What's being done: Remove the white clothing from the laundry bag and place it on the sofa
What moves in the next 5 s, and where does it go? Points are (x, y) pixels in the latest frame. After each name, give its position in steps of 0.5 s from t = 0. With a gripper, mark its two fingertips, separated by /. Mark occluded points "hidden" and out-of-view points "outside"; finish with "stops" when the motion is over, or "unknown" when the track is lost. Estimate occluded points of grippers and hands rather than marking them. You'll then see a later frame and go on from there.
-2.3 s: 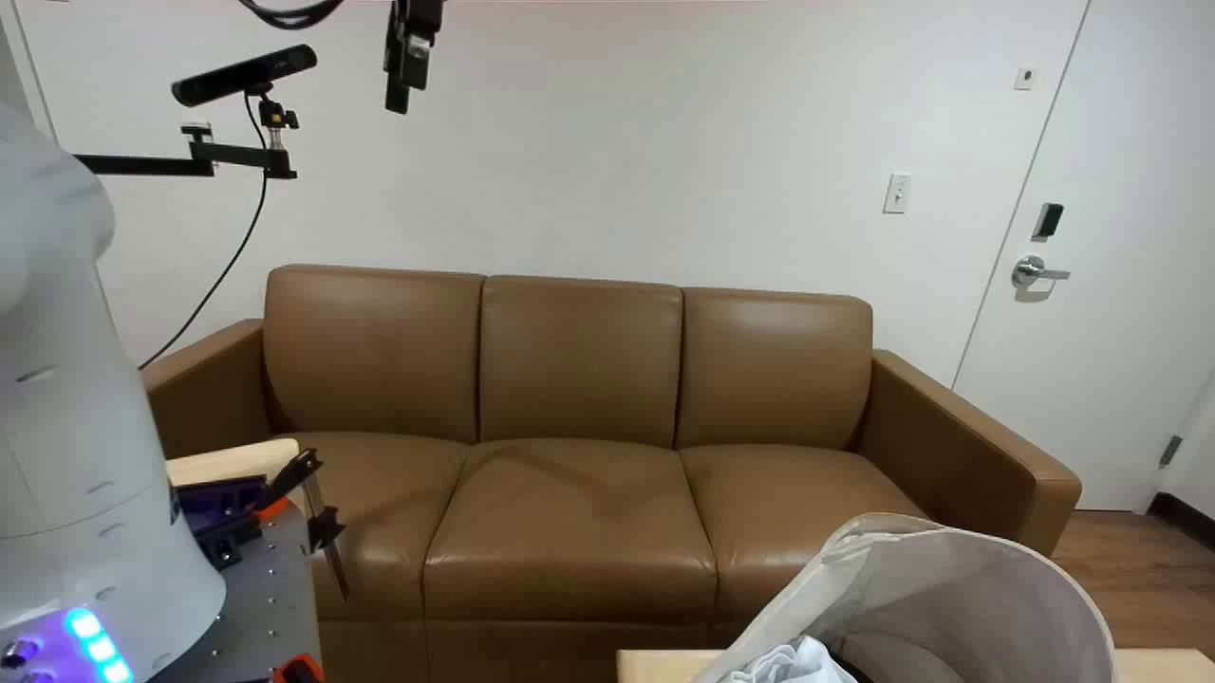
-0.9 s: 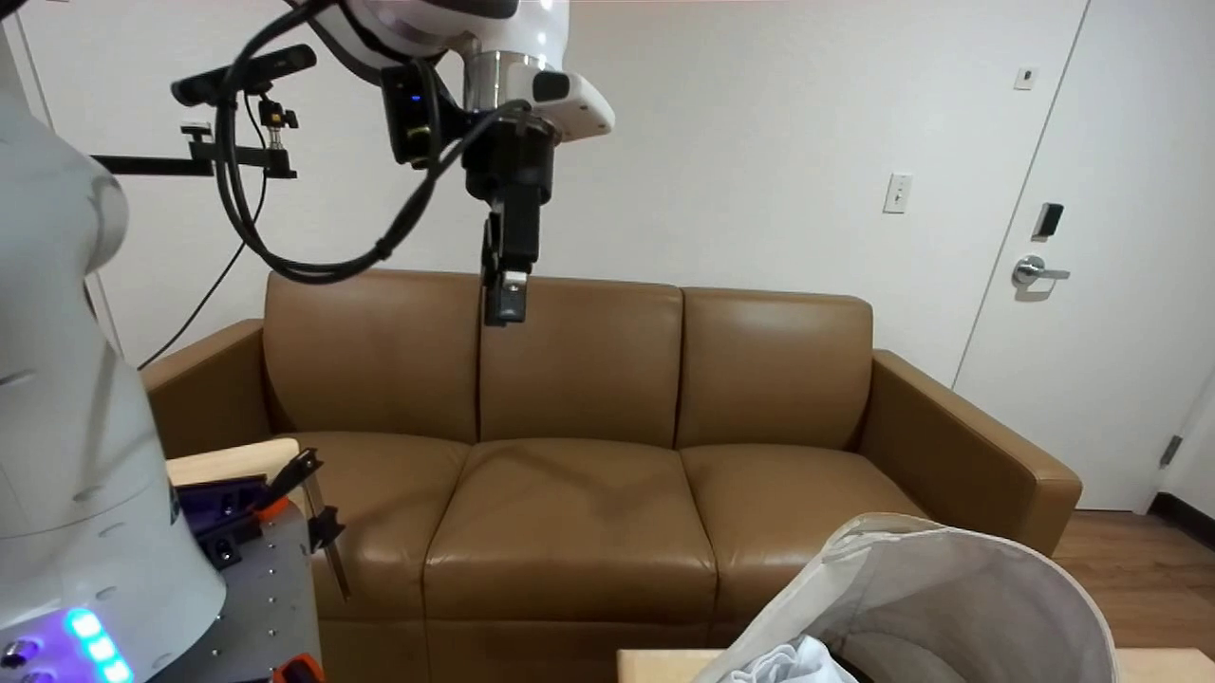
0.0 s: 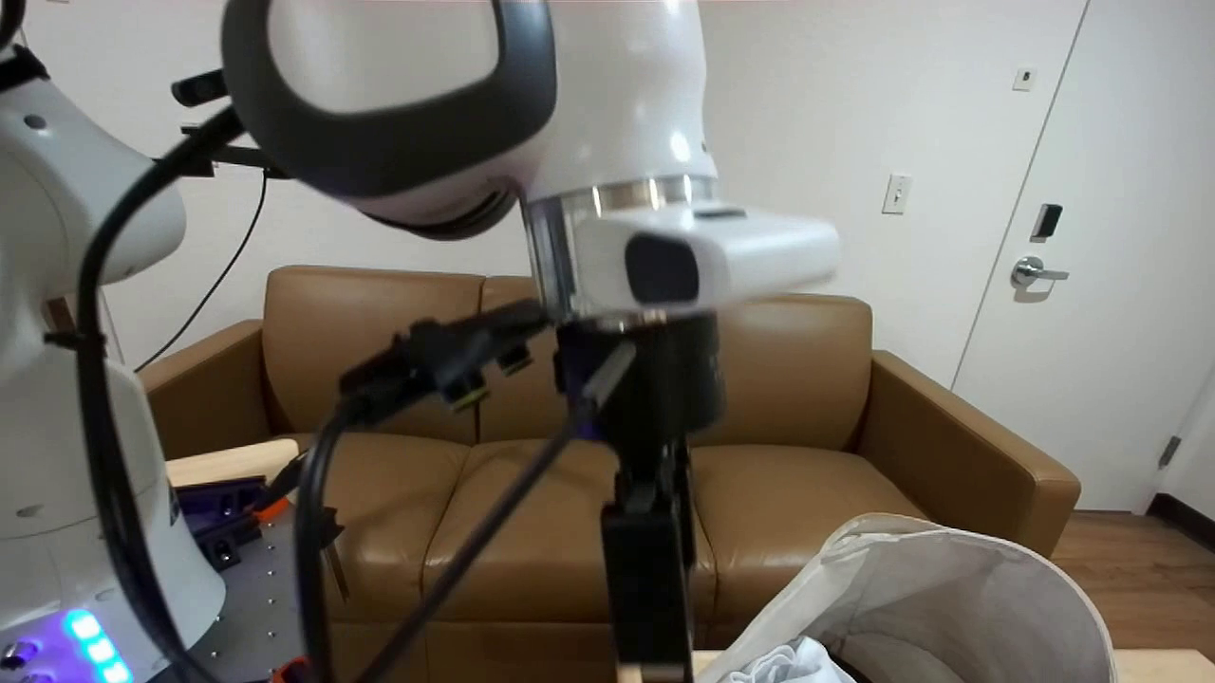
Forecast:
white clothing: (790, 674) (790, 674) (790, 674) hidden hidden hidden hidden (794, 677) (801, 675) (837, 663) (900, 643)
gripper: outside/(677, 581) outside/(685, 673) outside/(726, 658) outside outside outside outside outside outside outside (936, 647)/(915, 625)

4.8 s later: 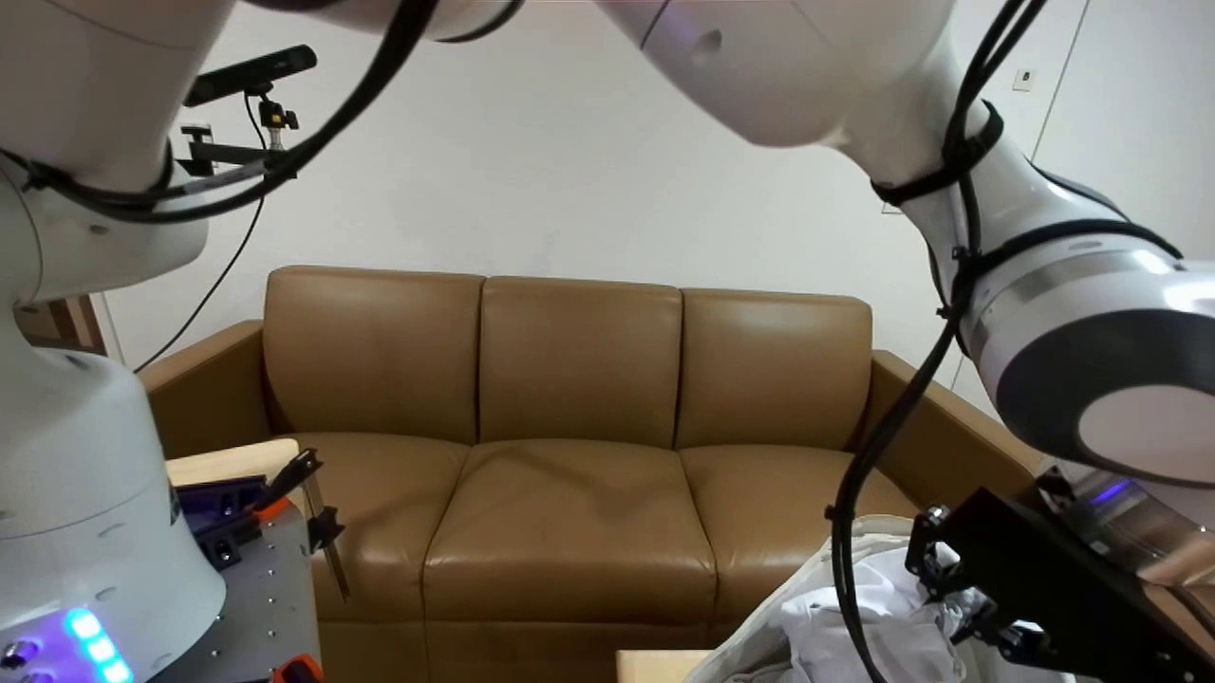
white clothing: (888, 645) (919, 636) (980, 554) (975, 472) (913, 421) (823, 388) (732, 354) (642, 389) (613, 418) (599, 451) (587, 477)
gripper: (942, 644)/(921, 622) (984, 632)/(960, 611) (1026, 416)/(1000, 411) (997, 309)/(974, 309) (860, 305)/(845, 306) (741, 267)/(731, 269) (744, 279)/(734, 281) (659, 337)/(651, 338) (640, 359)/(632, 360) (614, 400)/(607, 401) (572, 448)/(565, 450)

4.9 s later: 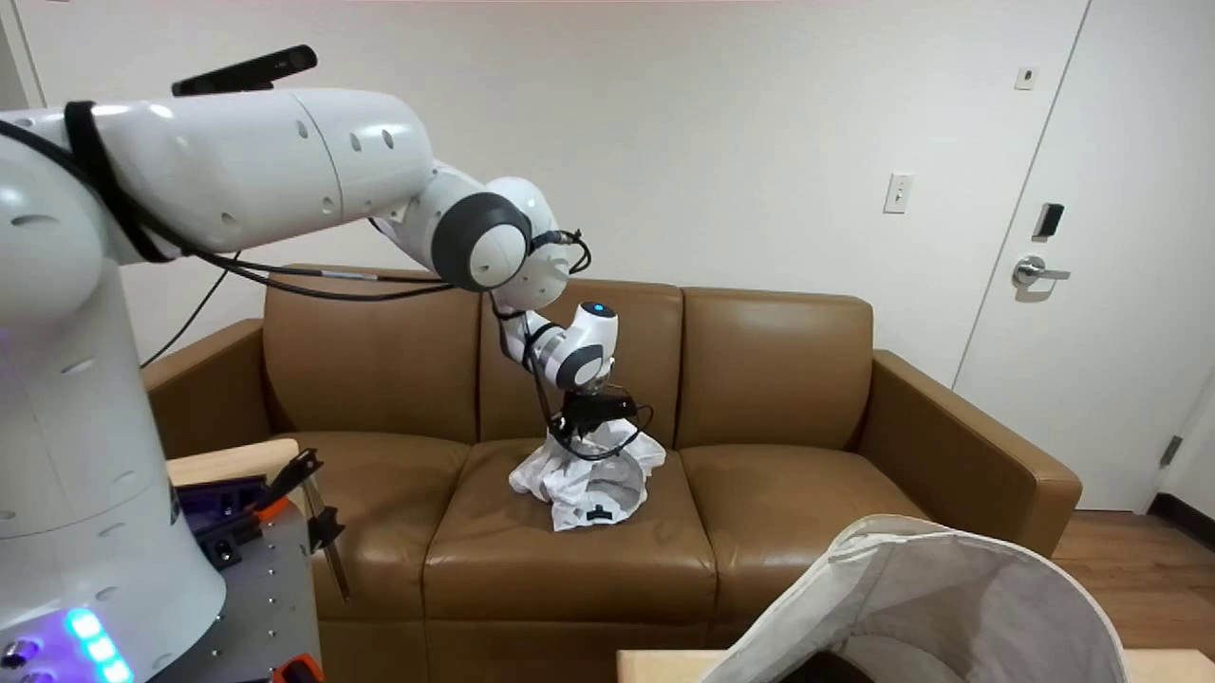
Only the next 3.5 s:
gripper: (577, 445)/(569, 446) (561, 466)/(549, 467) (591, 440)/(562, 441) (632, 379)/(594, 377) (664, 343)/(622, 338) (673, 331)/(630, 326) (664, 336)/(622, 329) (600, 331)/(563, 307)

